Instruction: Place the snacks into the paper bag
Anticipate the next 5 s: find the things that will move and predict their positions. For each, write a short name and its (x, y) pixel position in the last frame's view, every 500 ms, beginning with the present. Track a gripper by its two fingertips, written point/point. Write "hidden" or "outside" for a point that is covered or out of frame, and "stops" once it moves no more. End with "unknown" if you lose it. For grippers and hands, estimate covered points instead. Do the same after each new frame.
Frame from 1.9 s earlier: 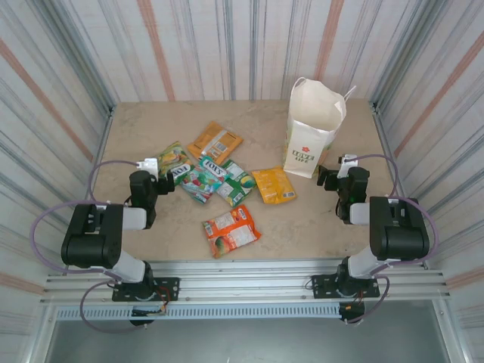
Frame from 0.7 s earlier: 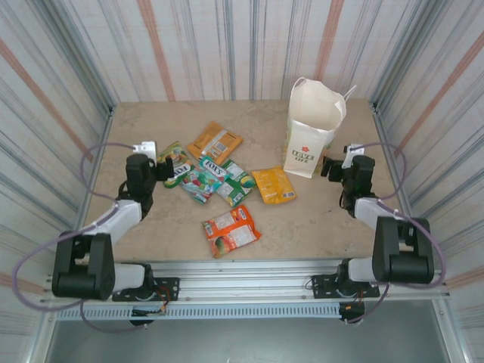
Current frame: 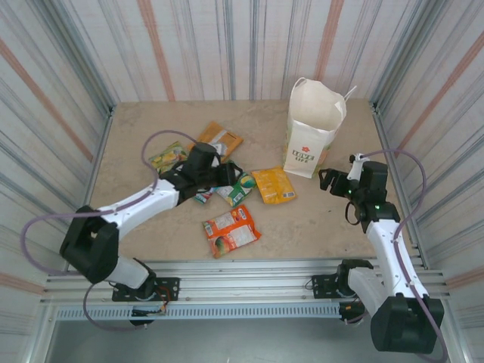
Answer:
yellow snack packet: (274, 185) (274, 185) (274, 185) (273, 180) (273, 170) (272, 161) (280, 154) (288, 154) (297, 143) (306, 127) (309, 119)
robot's left gripper: (228, 174)/(241, 172) (257, 188)/(268, 184) (258, 190)/(270, 186) (258, 194)/(268, 190) (269, 187)/(270, 187) (268, 170)/(269, 170) (263, 162)/(263, 162) (273, 160)/(274, 160) (271, 152)/(273, 160) (254, 132)/(269, 145) (253, 131)/(271, 144)
robot's right gripper: (320, 172)/(344, 178) (310, 178)/(332, 183) (306, 178)/(327, 183) (302, 180)/(323, 185) (301, 181)/(322, 186) (301, 169)/(322, 170) (296, 168)/(312, 160) (292, 164)/(297, 159) (297, 159)/(297, 158) (326, 108)/(328, 108) (327, 93)/(329, 94)

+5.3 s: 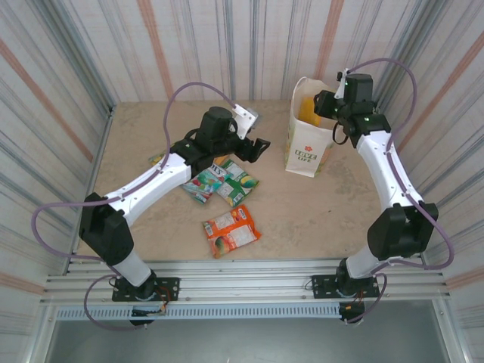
yellow snack packet: (312, 113) hidden hidden hidden hidden hidden hidden (300, 141) stops
white paper bag: (315, 127) (314, 127) (314, 128) (308, 131) (304, 133) stops
robot's left gripper: (250, 131)/(268, 144) (244, 134)/(262, 146) (243, 138)/(261, 149) (236, 140)/(254, 150) (231, 148)/(249, 156) (222, 169)/(239, 176) (220, 187)/(235, 193) (217, 211)/(231, 214) (213, 218)/(227, 221) (214, 223)/(227, 225) (223, 226)/(229, 227)
robot's right gripper: (316, 98)/(330, 102) (304, 109)/(320, 111) (288, 114)/(297, 115) (290, 123)/(290, 123) (286, 131)/(297, 129) (290, 137)/(304, 135) (281, 182)/(295, 180) (261, 225)/(274, 224) (241, 247)/(253, 246) (239, 235)/(250, 236) (240, 223)/(250, 224)

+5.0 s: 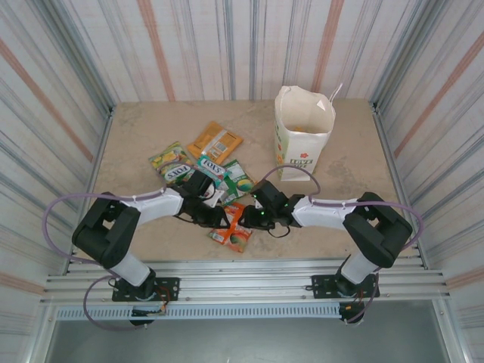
orange and white snack packet: (235, 227) (234, 221) (240, 196) (247, 172) (264, 145) (302, 101) (312, 102) (304, 121) hidden (303, 141) (303, 141)
robot's left gripper: (222, 226)/(229, 227) (225, 220)/(228, 220) (228, 193)/(230, 194) (236, 174)/(238, 175) (228, 151)/(238, 155) (223, 143)/(236, 147) (226, 144)/(239, 147) (226, 148)/(239, 151) (217, 170)/(230, 171) (184, 175)/(199, 172) (185, 172)/(197, 168)
robot's right gripper: (240, 223)/(250, 224) (243, 210)/(255, 209) (262, 183)/(275, 181) (250, 179)/(258, 178) (258, 160)/(260, 160) (309, 103)/(312, 102) (309, 107)/(312, 106) (302, 114)/(315, 111) (277, 150)/(289, 146) (229, 192)/(242, 190) (209, 188)/(222, 189)

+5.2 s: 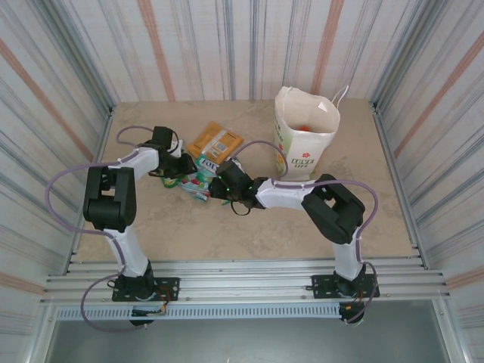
teal Fox's candy packet: (203, 178) (203, 178) (204, 177) (211, 169) (235, 127) (299, 65) (303, 89) (306, 108) hidden hidden (302, 137)
robot's left gripper: (187, 174)/(197, 170) (189, 176)/(197, 173) (190, 175)/(198, 173) (187, 162)/(198, 159) (201, 143)/(213, 142) (226, 137)/(237, 137) (234, 136)/(245, 137) (233, 139)/(245, 140) (232, 147)/(244, 147) (215, 175)/(227, 173) (209, 184)/(219, 179)
robot's right gripper: (210, 187)/(223, 189) (204, 184)/(216, 187) (204, 181)/(210, 182) (212, 175)/(216, 175) (236, 139)/(241, 138) (298, 80)/(304, 79) (318, 97)/(323, 96) (305, 112)/(309, 112) (300, 110)/(312, 108) (267, 150)/(279, 144) (237, 179)/(248, 173)

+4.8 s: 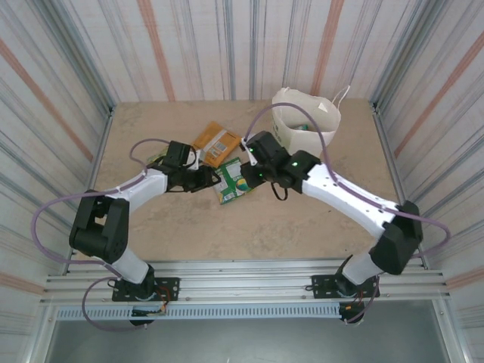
green and white snack packet: (231, 181) (231, 181) (232, 181) (233, 181) (234, 181) (238, 169) (242, 156) (252, 145) (269, 137) (293, 119) (324, 89)
robot's left gripper: (210, 184)/(220, 180) (209, 185)/(219, 180) (211, 189)/(220, 184) (218, 184)/(225, 180) (221, 182)/(222, 182) (219, 172)/(220, 172) (223, 156)/(224, 157) (234, 149)/(235, 151) (239, 144)/(241, 149) (240, 127)/(248, 135) (244, 129)/(252, 135)
robot's right gripper: (243, 173)/(255, 167) (236, 186)/(246, 181) (237, 188)/(246, 185) (238, 187)/(246, 184) (238, 184)/(249, 179) (238, 165)/(253, 158) (257, 157)/(272, 149) (259, 156)/(268, 147) (265, 151)/(267, 149) (311, 115)/(314, 114) (327, 92)/(330, 91)

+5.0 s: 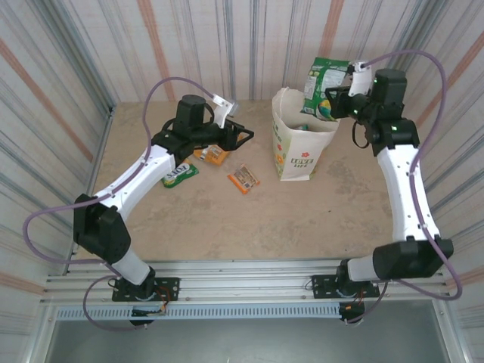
green and white snack packet: (324, 89) (316, 104) (308, 118) (301, 131) stops
yellow-green Fox's candy packet: (173, 164) (173, 164) (173, 164) (173, 164) (173, 164) (173, 164) (173, 163) (174, 162) (174, 161) (185, 154) (199, 146)
robot's left gripper: (244, 129)/(252, 135) (242, 134)/(251, 139) (242, 135)/(251, 139) (241, 138)/(250, 143) (234, 151)/(243, 153) (194, 166)/(206, 162) (158, 170)/(168, 162) (157, 175)/(167, 167) (163, 168)/(166, 165) (168, 163)/(171, 162) (185, 149)/(187, 149)
robot's right gripper: (326, 92)/(330, 92) (308, 112)/(311, 111) (301, 113)/(304, 112) (300, 111)/(309, 107) (274, 157)/(284, 153) (224, 175)/(235, 170) (189, 164)/(200, 159) (180, 163)/(191, 158) (182, 162)/(191, 157) (192, 157)/(202, 152) (215, 150)/(226, 144)

